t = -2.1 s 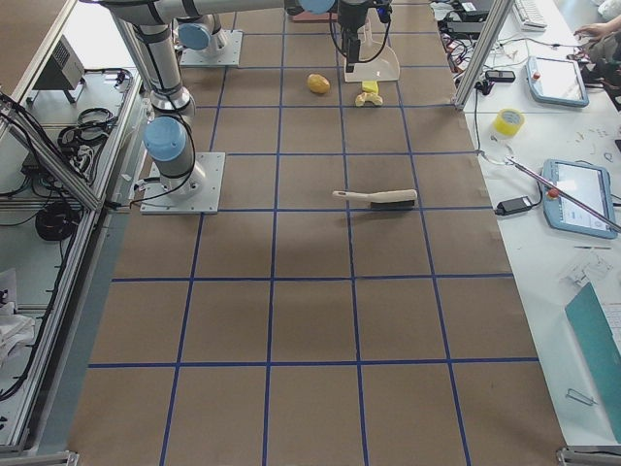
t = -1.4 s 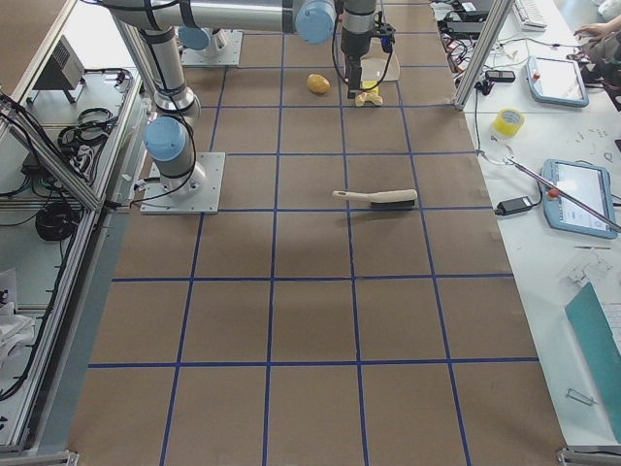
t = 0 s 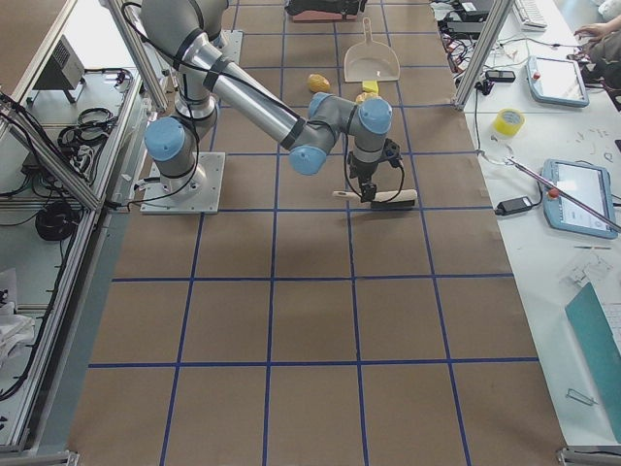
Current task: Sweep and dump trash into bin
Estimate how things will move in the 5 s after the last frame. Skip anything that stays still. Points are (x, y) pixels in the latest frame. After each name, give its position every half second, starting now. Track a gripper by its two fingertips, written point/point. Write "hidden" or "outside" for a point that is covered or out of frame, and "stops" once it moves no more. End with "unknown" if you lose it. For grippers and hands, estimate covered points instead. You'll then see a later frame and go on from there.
cream hand brush with black bristles: (382, 198) (382, 198) (382, 198) (382, 197) (383, 196) (383, 185) (382, 155) (380, 124) (372, 115) (364, 106) (359, 97)
robot's left gripper: (362, 14)/(345, 20) (376, 22)/(356, 25) (380, 28)/(361, 31) (379, 30)/(361, 34) (374, 32)/(366, 34) stops
robot's right gripper: (353, 179)/(363, 201) (350, 183)/(359, 204) (348, 186)/(355, 204) (348, 190)/(353, 204) (349, 194)/(352, 201) (353, 191)/(355, 198) (358, 159)/(359, 165) (347, 117)/(347, 123) (332, 100)/(332, 105) (328, 94)/(327, 99) (330, 88)/(329, 93)

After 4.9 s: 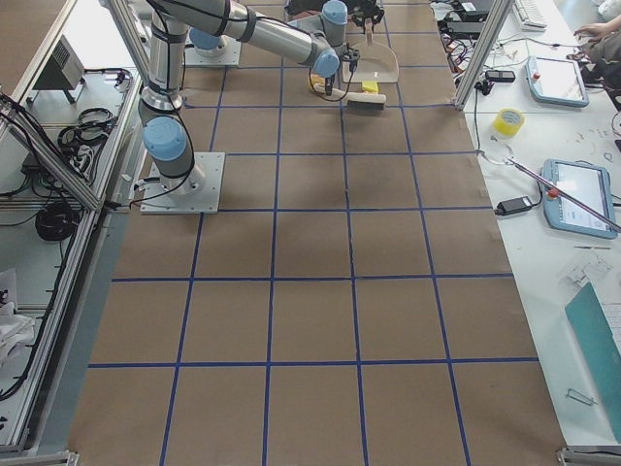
cream hand brush with black bristles: (358, 99) (362, 87) (363, 80) (362, 76) (360, 72) (342, 76) (325, 79) (308, 83) (308, 80) (310, 70) (312, 66)
beige dustpan: (372, 60) (372, 60) (372, 60) (372, 60) (370, 60) (353, 60) (336, 59) (318, 58) (321, 58) stops
orange potato-shaped lump: (318, 84) (318, 84) (318, 84) (318, 84) (318, 84) hidden hidden hidden (319, 75) (324, 67) (327, 62)
yellow sponge piece: (370, 87) (372, 77) (374, 69) (375, 62) (375, 55) (359, 55) (342, 54) (326, 53) (329, 53) stops
pale yellow curved pastry: hidden hidden hidden hidden (372, 64) (356, 64) (340, 65) (323, 65) (326, 65) (329, 63) (331, 61)
robot's left gripper: (372, 34)/(365, 35) (372, 33)/(365, 34) (373, 33)/(365, 34) (373, 32)/(366, 33) (373, 32)/(365, 33) (357, 27)/(349, 28) (331, 32)/(324, 33) stops
robot's right gripper: (329, 89)/(328, 94) (334, 78)/(333, 83) (336, 67)/(335, 72) (335, 58)/(334, 63) (332, 62)/(331, 67) (319, 67)/(318, 71) (296, 77)/(294, 82) (278, 72)/(276, 77) (279, 69)/(277, 73) (283, 59)/(281, 64) (283, 50)/(281, 55)

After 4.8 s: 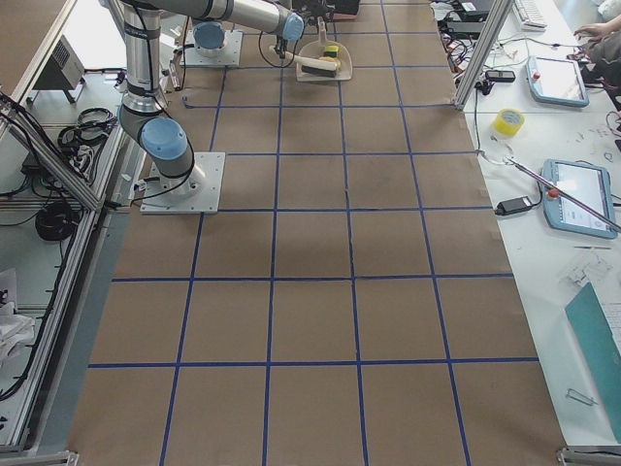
cream hand brush with black bristles: (311, 65) (313, 68) (314, 70) (324, 79) (345, 94) (366, 109) (379, 149) (392, 189) (389, 193) (386, 196) (383, 197)
beige dustpan: (324, 58) (325, 58) (326, 57) (330, 47) (339, 26) (347, 5) hidden hidden hidden hidden hidden
robot's left gripper: (327, 32)/(320, 33) (328, 30)/(321, 31) (329, 29)/(321, 31) (329, 30)/(322, 31) (331, 27)/(324, 28) outside outside outside outside outside outside
robot's right gripper: (284, 53)/(282, 58) (282, 51)/(281, 55) (285, 60)/(284, 64) (289, 67)/(288, 71) (304, 72)/(304, 76) (333, 97)/(332, 102) (352, 148)/(353, 154) (358, 185)/(359, 191) (354, 189)/(355, 195) (352, 189)/(352, 196) (350, 190)/(350, 196)

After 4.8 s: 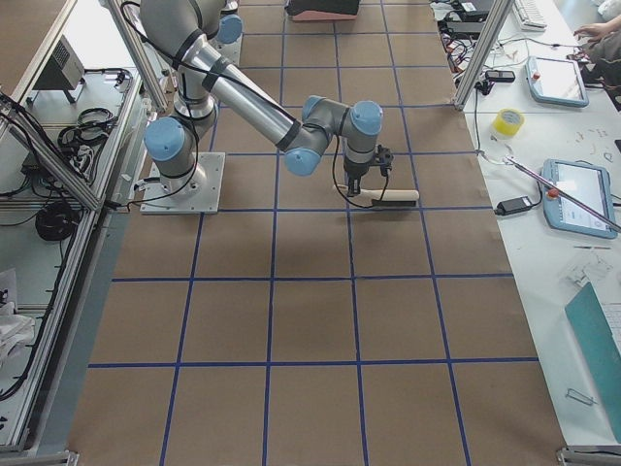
beige dustpan: hidden hidden hidden (385, 16) (381, 29) (376, 43) (372, 56) (371, 57) stops
robot's left gripper: outside outside outside outside (378, 15)/(371, 17) (375, 33)/(368, 34) (373, 35)/(364, 36) (376, 16)/(355, 19) outside outside outside
robot's right gripper: (351, 189)/(351, 196) (350, 190)/(350, 196) (348, 190)/(348, 197) (347, 188)/(347, 199) (347, 182)/(348, 202) (354, 168)/(357, 191) (359, 125)/(363, 147) (345, 84)/(349, 104) (345, 70)/(349, 91) (342, 62)/(344, 81) (341, 58)/(342, 77)

